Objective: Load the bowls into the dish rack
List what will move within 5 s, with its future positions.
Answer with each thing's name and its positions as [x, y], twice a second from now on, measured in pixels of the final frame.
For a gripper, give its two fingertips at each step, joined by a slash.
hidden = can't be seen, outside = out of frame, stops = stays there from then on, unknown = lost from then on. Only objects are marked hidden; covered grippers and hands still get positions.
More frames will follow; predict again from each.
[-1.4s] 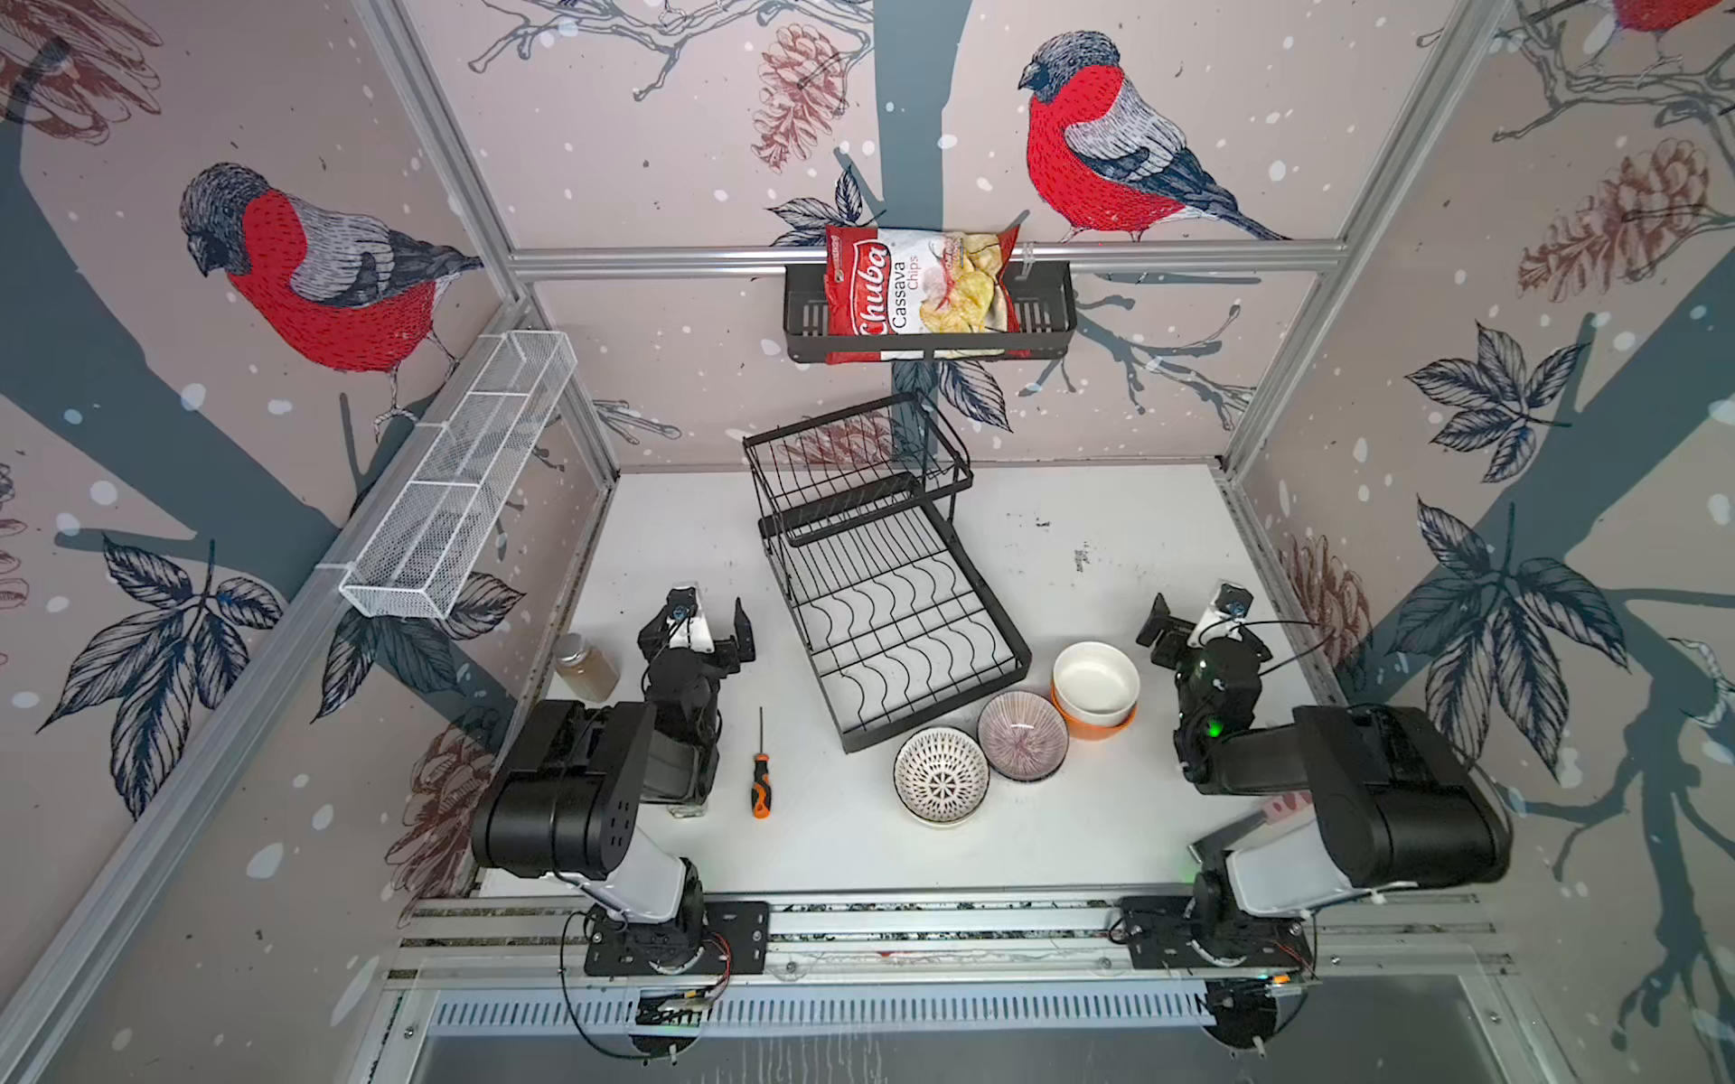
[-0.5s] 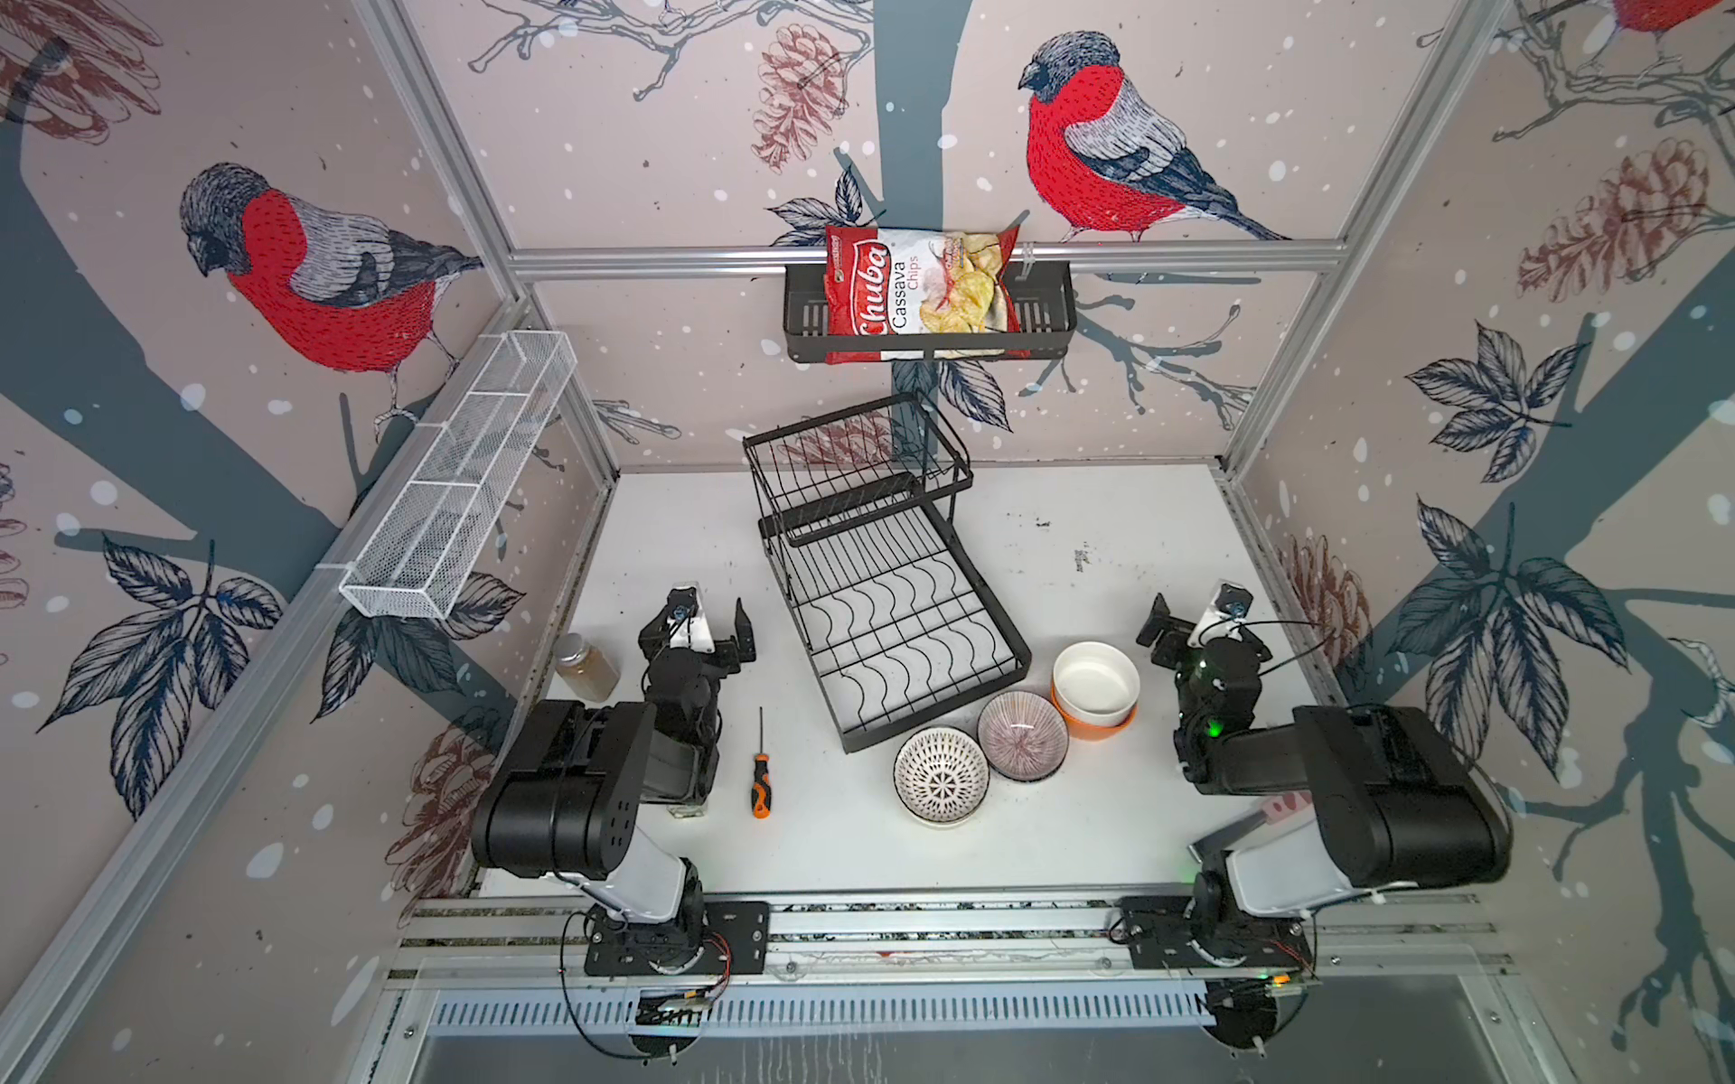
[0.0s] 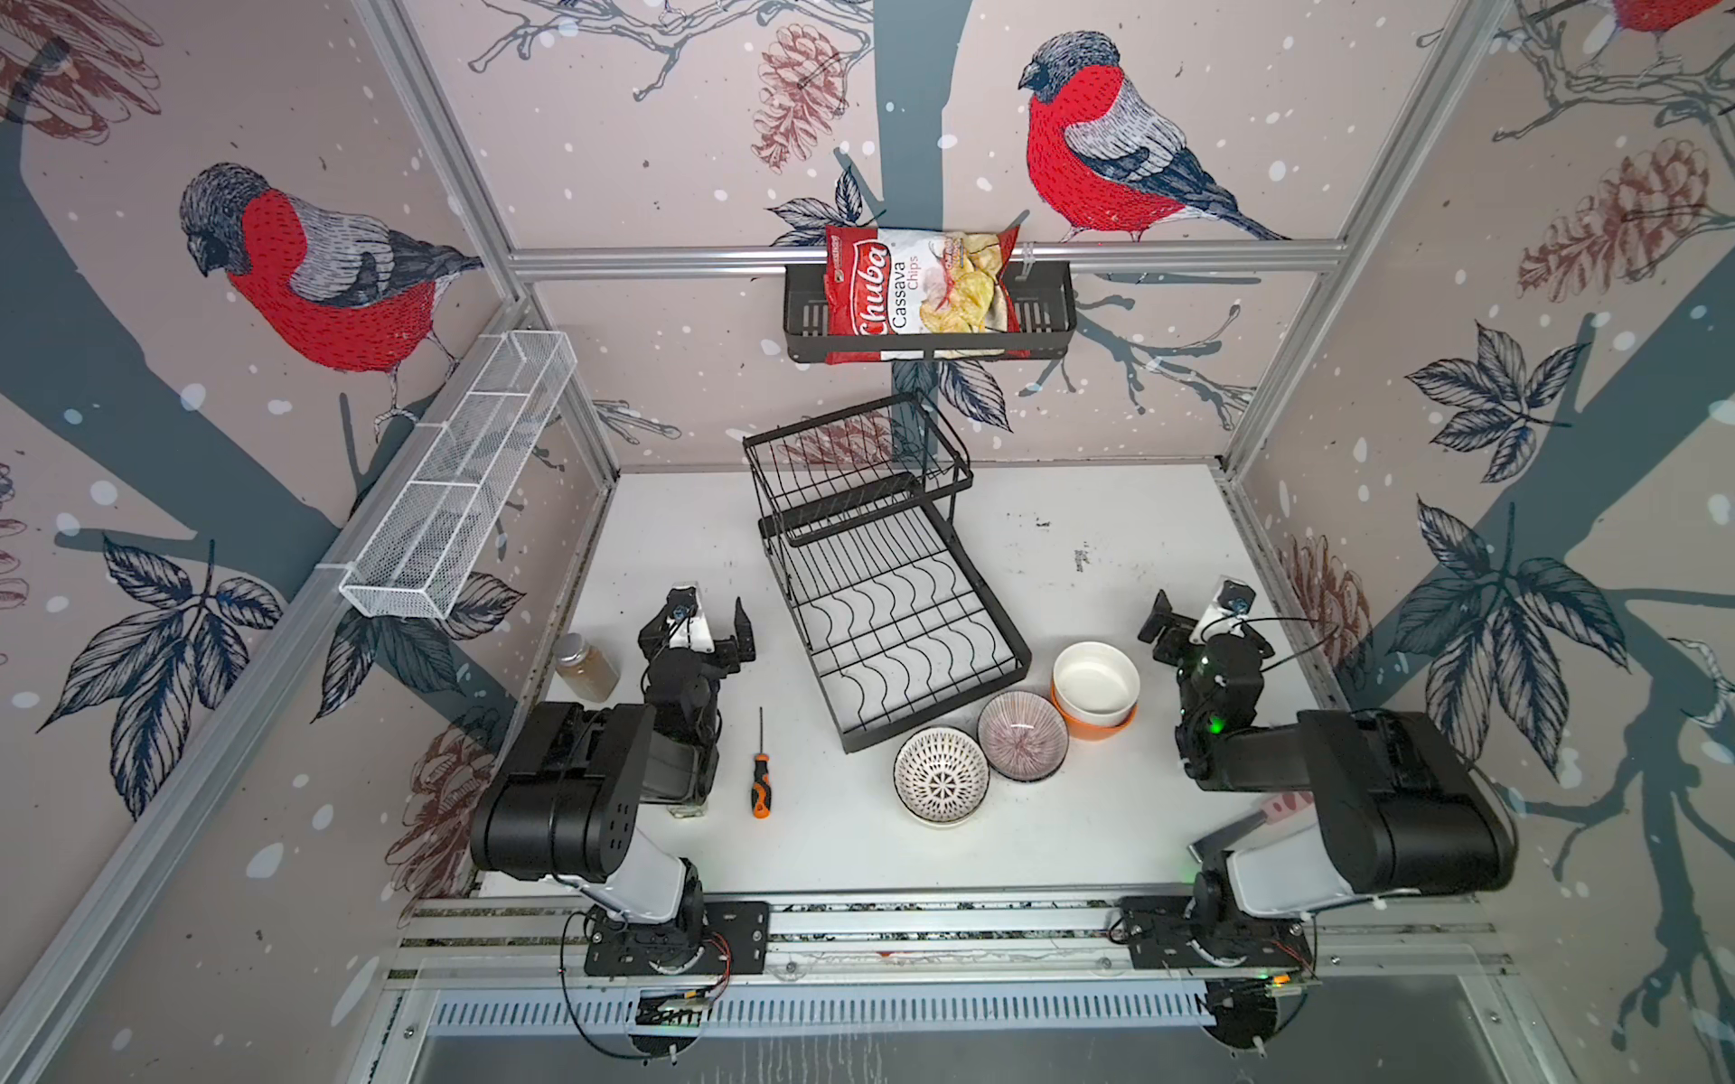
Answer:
white bowl: [1095, 680] [1095, 680] [1095, 680] [1095, 680] [1095, 680] [1095, 680] [1094, 678] [1089, 666] [1089, 654] [1077, 631] [1024, 610]
robot's left gripper: [669, 607]/[736, 601] [653, 581]/[725, 572] [683, 580]/[752, 564] [747, 605]/[814, 595] [813, 632]/[880, 632] [816, 635]/[883, 635] [821, 634]/[887, 634] [822, 633]/[888, 633] [824, 632]/[890, 633] [831, 629]/[895, 630] [875, 611]/[936, 613]
robot's right gripper: [1162, 595]/[1230, 615] [1198, 549]/[1267, 580] [1155, 544]/[1218, 576] [1100, 576]/[1166, 599] [1100, 626]/[1169, 650] [1115, 645]/[1160, 661] [1114, 660]/[1140, 668] [1122, 668]/[1130, 671] [1128, 665]/[1132, 666] [1122, 642]/[1126, 643] [1063, 608]/[1067, 608]

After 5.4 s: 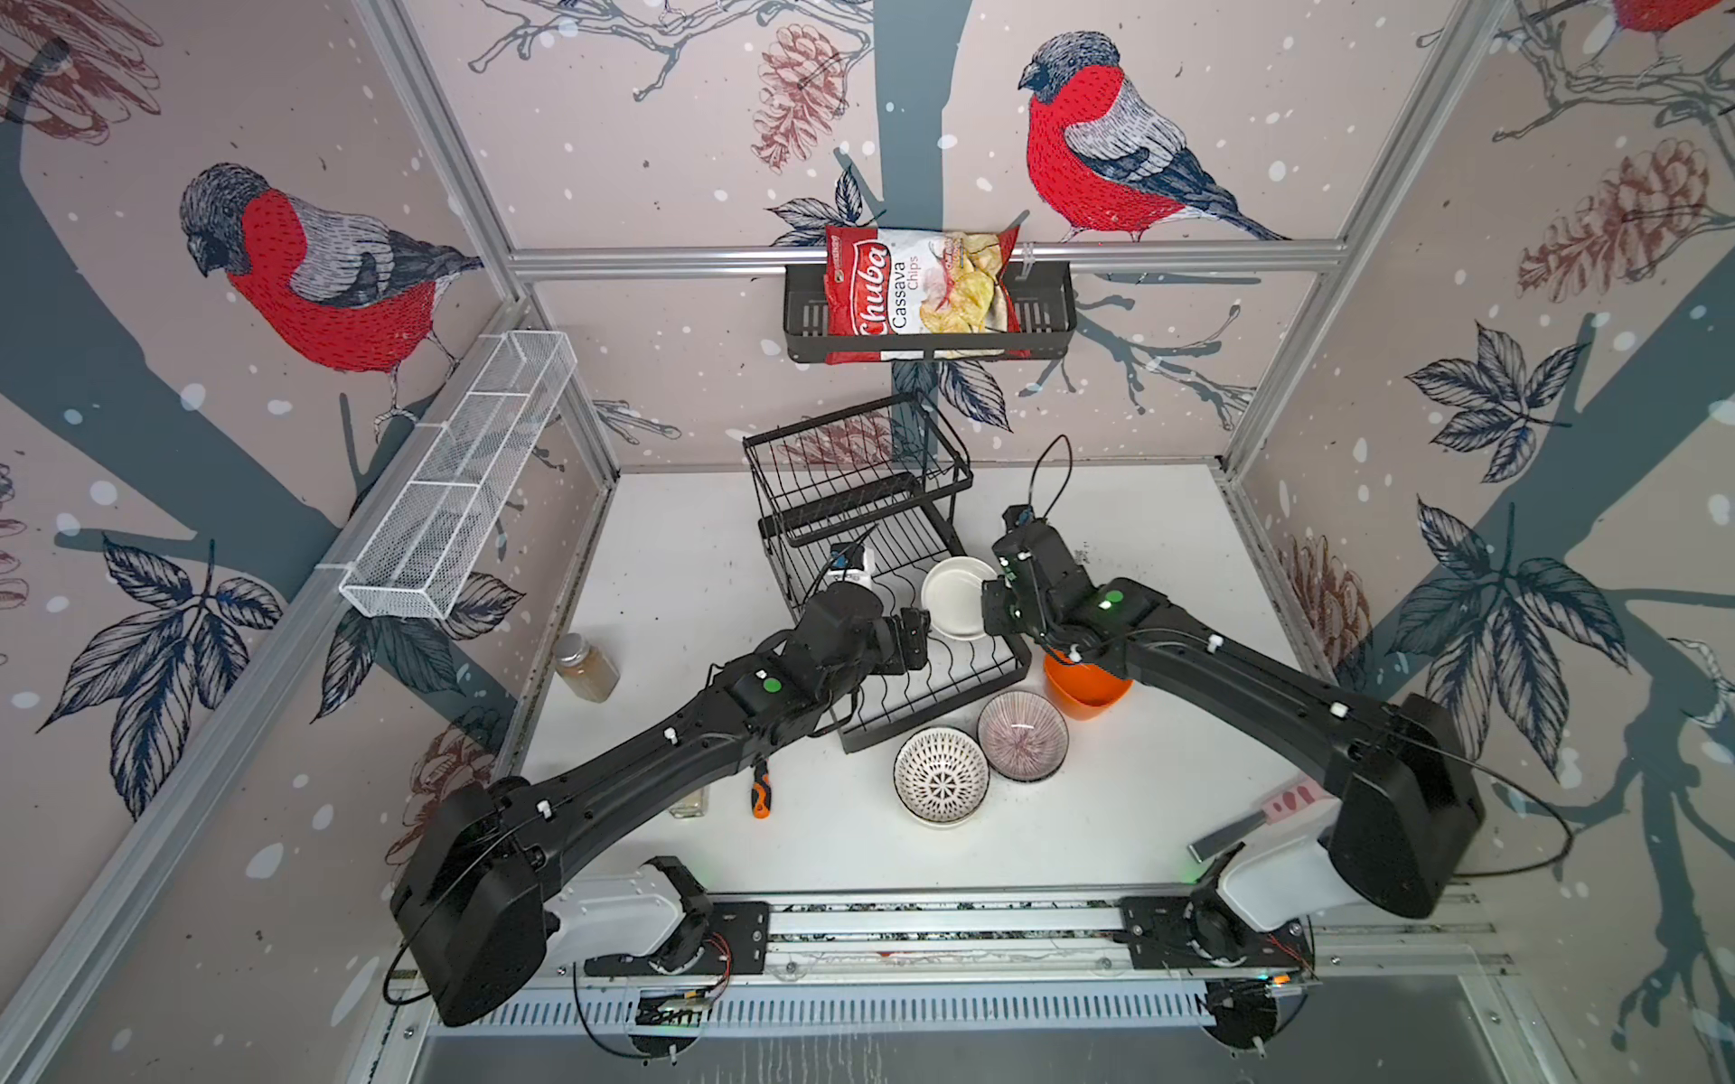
white bowl: [960, 596] [922, 596] [912, 599] [902, 602] [891, 605] [871, 611] [870, 612] [875, 609] [878, 606] [881, 604] [888, 592]
robot's left gripper: [870, 617]/[928, 615] [851, 622]/[900, 620] [850, 614]/[873, 611] [851, 613]/[859, 611] [843, 614]/[848, 613] [836, 610]/[841, 610] [844, 608]/[848, 608] [854, 591]/[858, 592] [857, 591]/[861, 592] [853, 588]/[863, 589] [831, 584]/[877, 586]
robot's right gripper: [996, 592]/[1000, 591] [954, 590]/[958, 589] [935, 593]/[939, 592] [923, 598]/[927, 597] [915, 596]/[919, 595] [910, 578]/[950, 562] [912, 582]/[955, 554] [898, 606]/[926, 580] [893, 602]/[911, 586] stops

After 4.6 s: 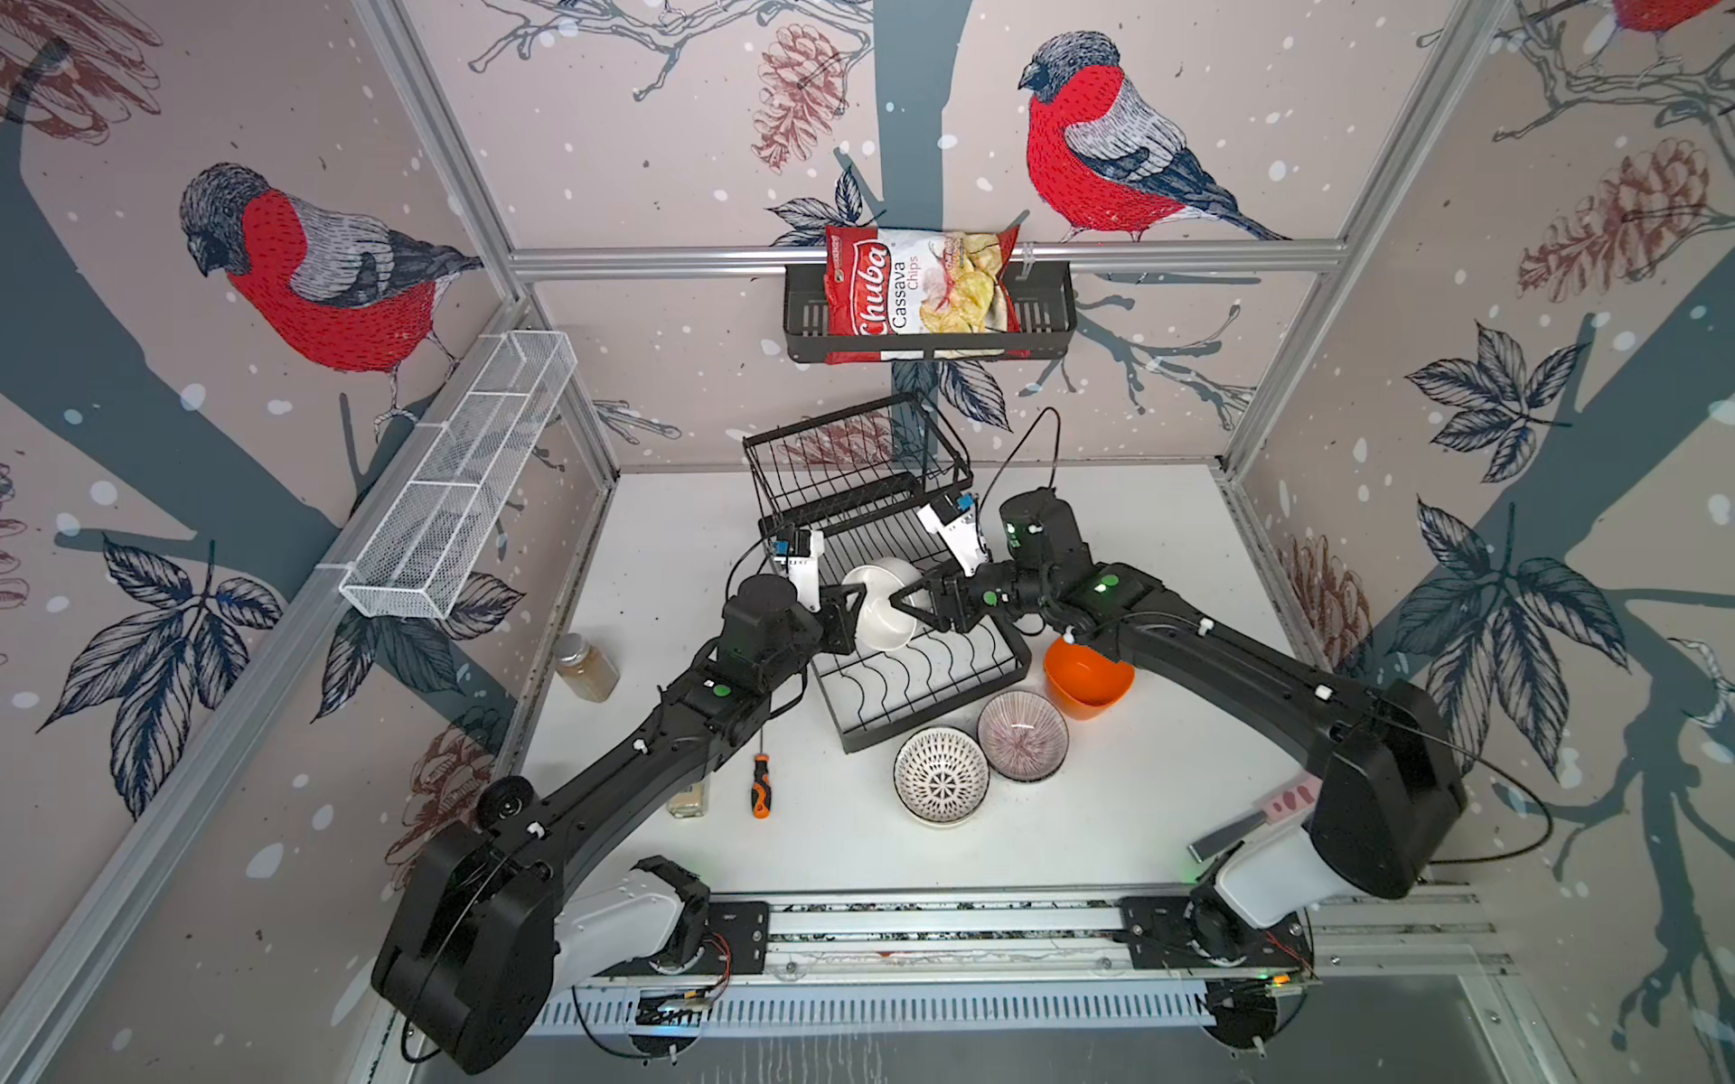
white bowl: [881, 604] [890, 590] [898, 576] [904, 563] [891, 559] [882, 554] [877, 545] [874, 540] [873, 535] stops
robot's left gripper: [851, 587]/[865, 588] [827, 584]/[874, 585] [787, 615]/[841, 607] [776, 656]/[830, 647] [779, 671]/[832, 661] [781, 684]/[833, 673] stops
robot's right gripper: [892, 600]/[912, 584] [895, 591]/[920, 575] [895, 584]/[920, 562] [889, 576]/[913, 550] [885, 576]/[902, 548] [886, 564]/[899, 537] [882, 548]/[894, 520] [879, 554]/[892, 522] [868, 563]/[885, 520] [860, 568]/[884, 519] [856, 570]/[883, 521]

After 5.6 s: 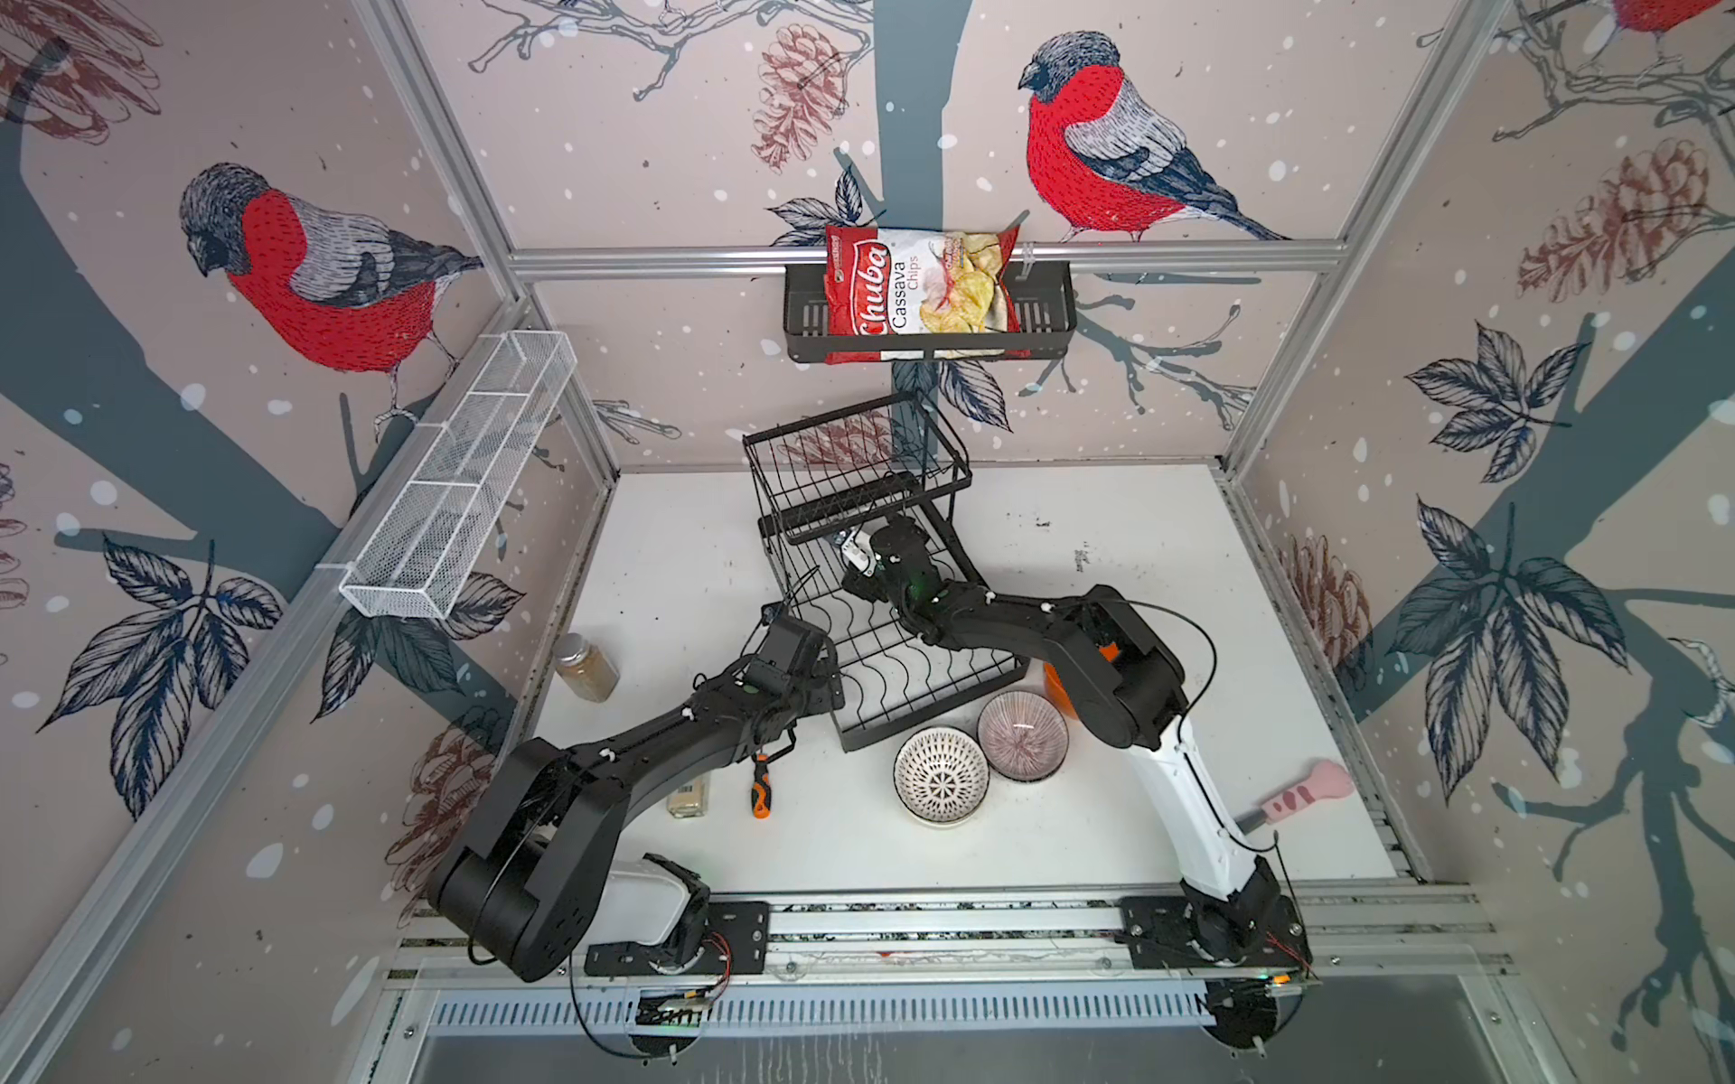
robot's left gripper: [780, 688]/[833, 677] [780, 687]/[832, 677] [778, 685]/[831, 674] [777, 681]/[830, 670] [774, 677]/[828, 666] [775, 669]/[829, 657] [788, 646]/[849, 639] [820, 642]/[885, 643] [794, 632]/[861, 627] [805, 640]/[870, 636] [816, 632]/[879, 632]
robot's right gripper: [853, 561]/[887, 516] [870, 542]/[909, 505] [865, 552]/[905, 513] [860, 583]/[904, 540] [863, 603]/[908, 562] [890, 594]/[941, 561] [1030, 581]/[1083, 582] [1102, 650]/[1154, 661] [1112, 681]/[1146, 690] [1123, 678]/[1127, 679] [1130, 657]/[1133, 658]

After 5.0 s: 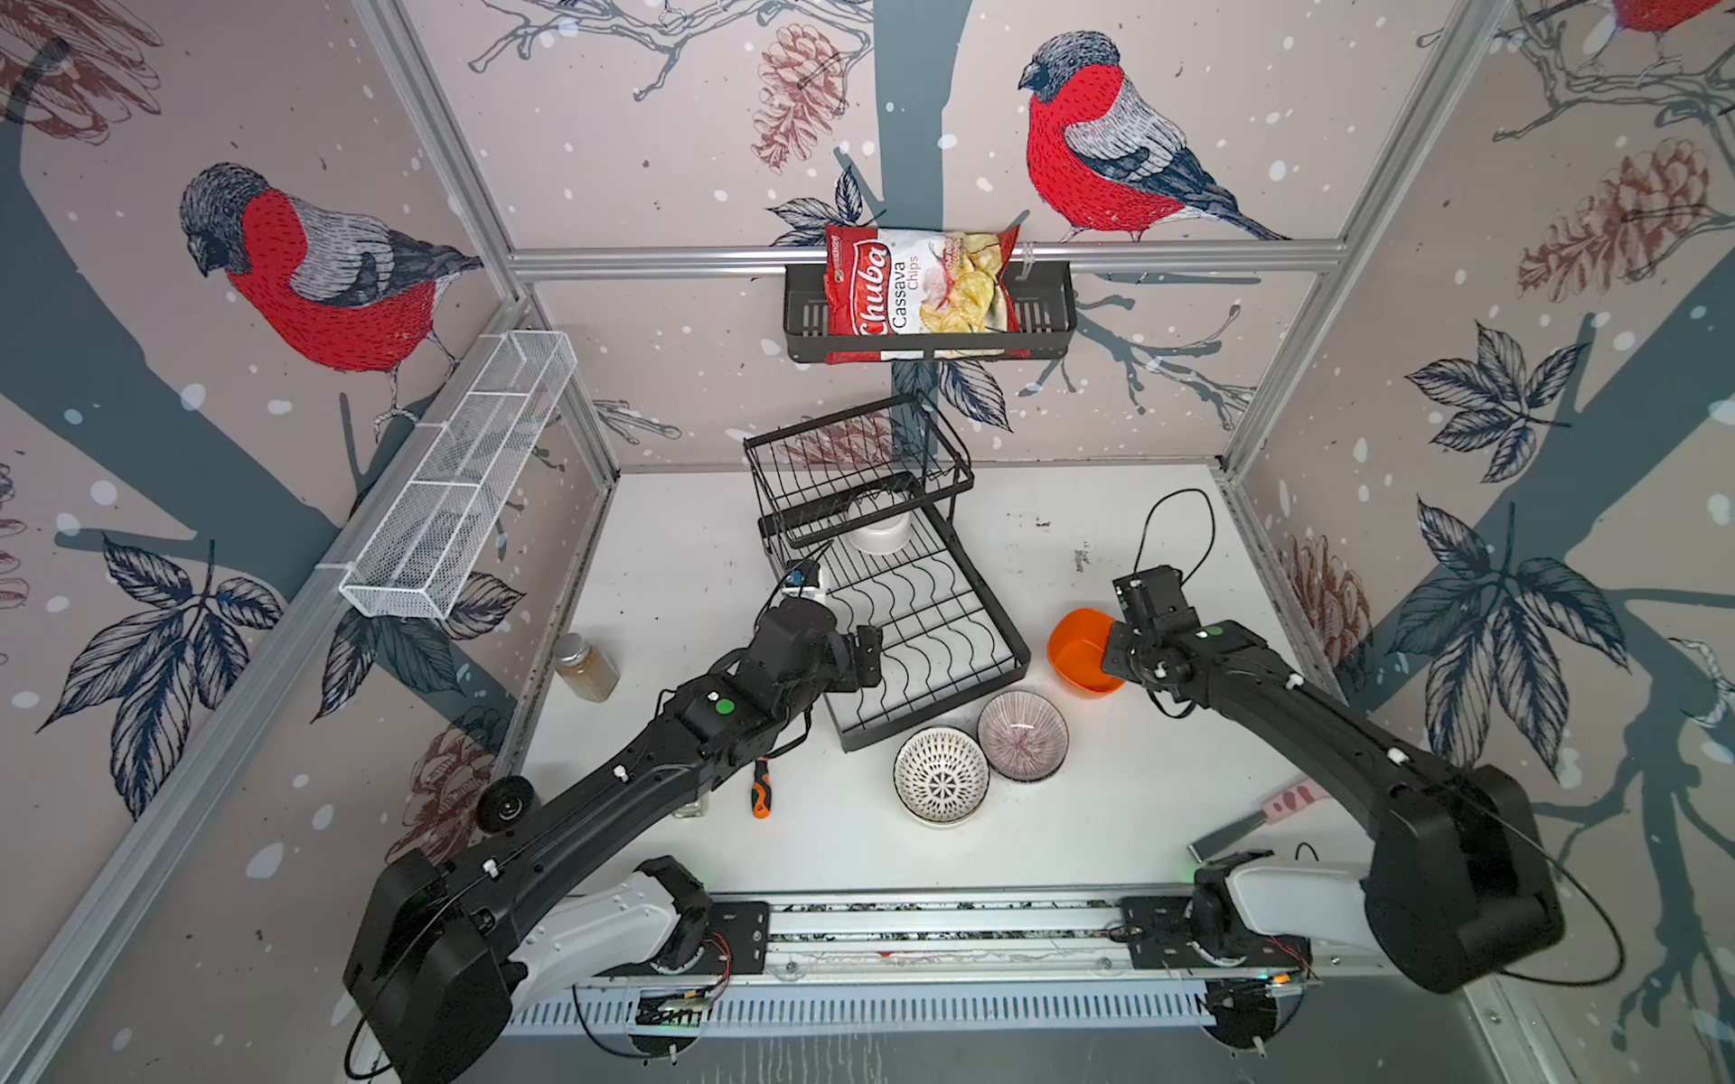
orange bowl: [1090, 650] [1047, 598] [956, 595] [911, 601] [889, 607] [881, 612] [862, 612] [841, 603] [840, 620] [843, 614] [851, 608]
robot's left gripper: [816, 632]/[879, 632] [803, 619]/[867, 620] [829, 610]/[889, 613] [836, 605]/[886, 605] [834, 610]/[864, 609] [841, 608]/[844, 608] [829, 612]/[832, 611] [811, 601]/[814, 600] [812, 611]/[815, 611] [818, 600]/[821, 600] [831, 586]/[834, 587]
robot's right gripper: [1130, 657]/[1133, 658] [1102, 591]/[1106, 592] [996, 572]/[1000, 571] [946, 582]/[950, 581] [927, 583]/[931, 582] [915, 587]/[919, 586] [897, 592]/[916, 586] [888, 608]/[938, 581] [875, 617]/[920, 578] stops

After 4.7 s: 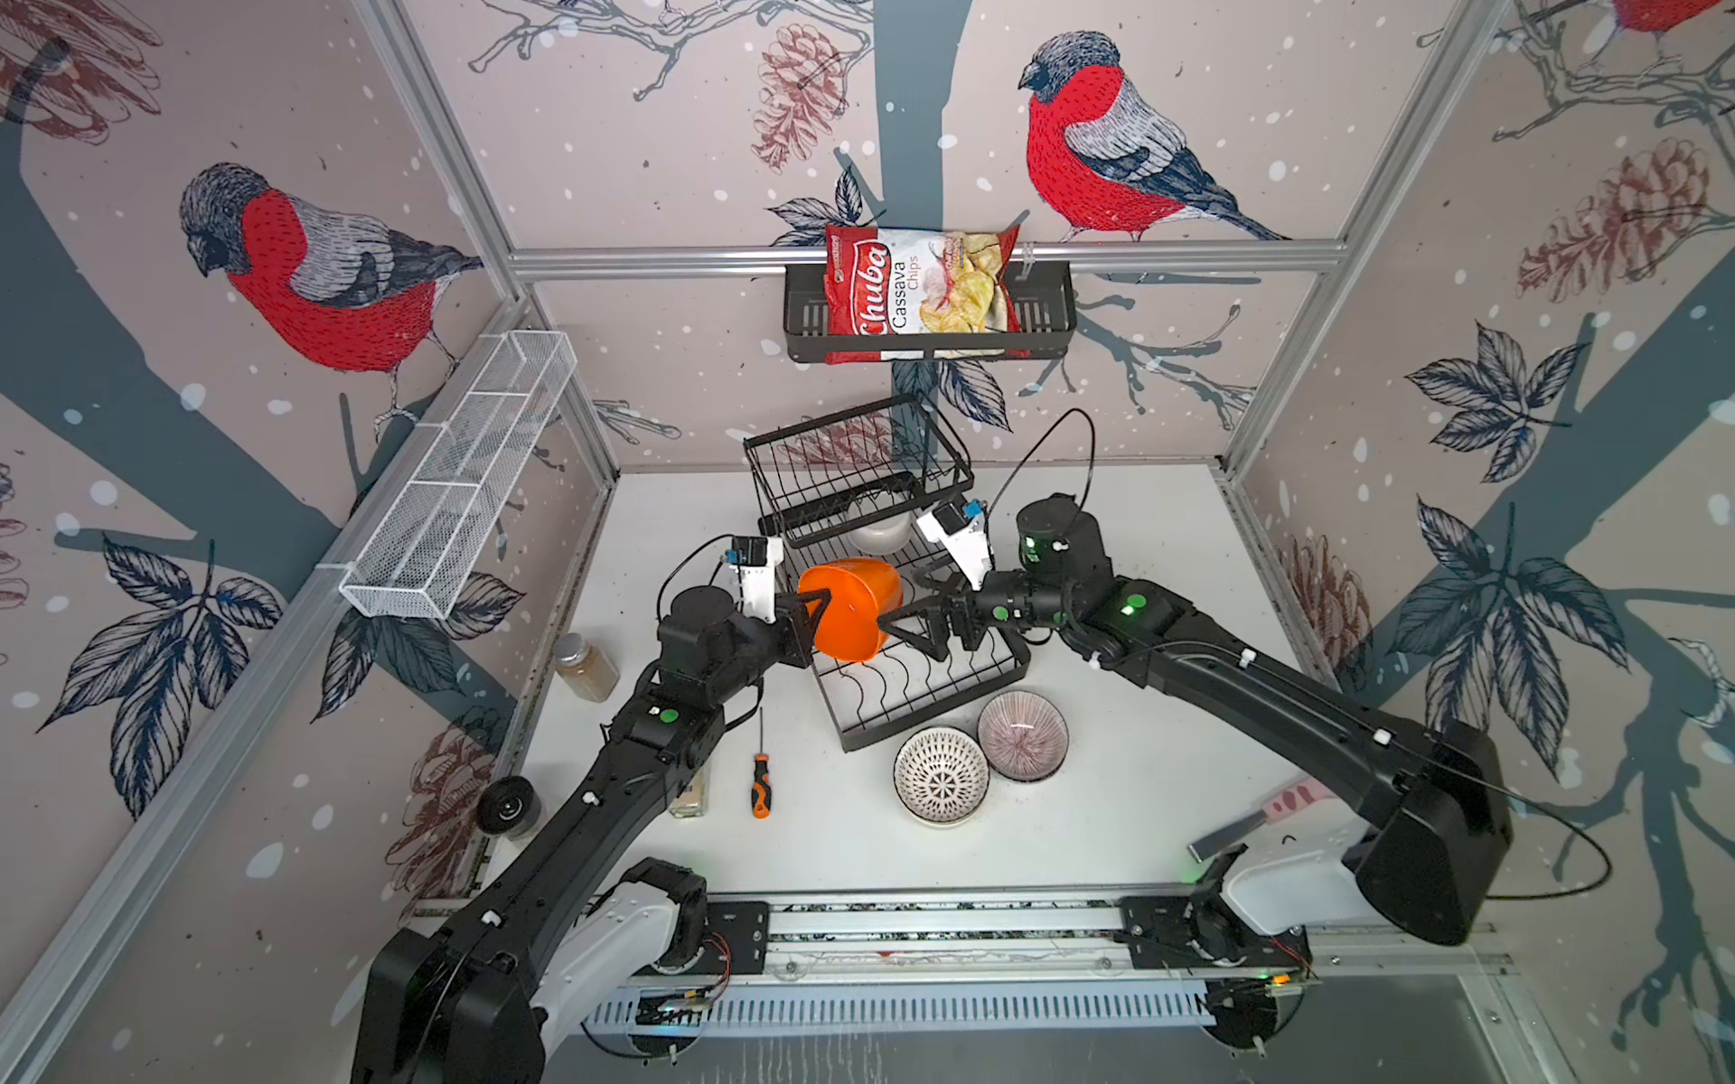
orange bowl: [849, 610] [853, 607] [856, 604] [854, 602] [854, 601] [854, 599] [858, 601] [859, 602] [862, 597] [867, 585] [873, 572]
robot's left gripper: [825, 592]/[828, 593] [834, 586]/[836, 587] [835, 586]/[837, 586] [833, 585]/[835, 585] [831, 584]/[834, 585] [832, 585]/[837, 585] [836, 585]/[838, 586] [836, 585]/[842, 586] [826, 584]/[859, 592] [806, 587]/[850, 594] [772, 621]/[823, 616]

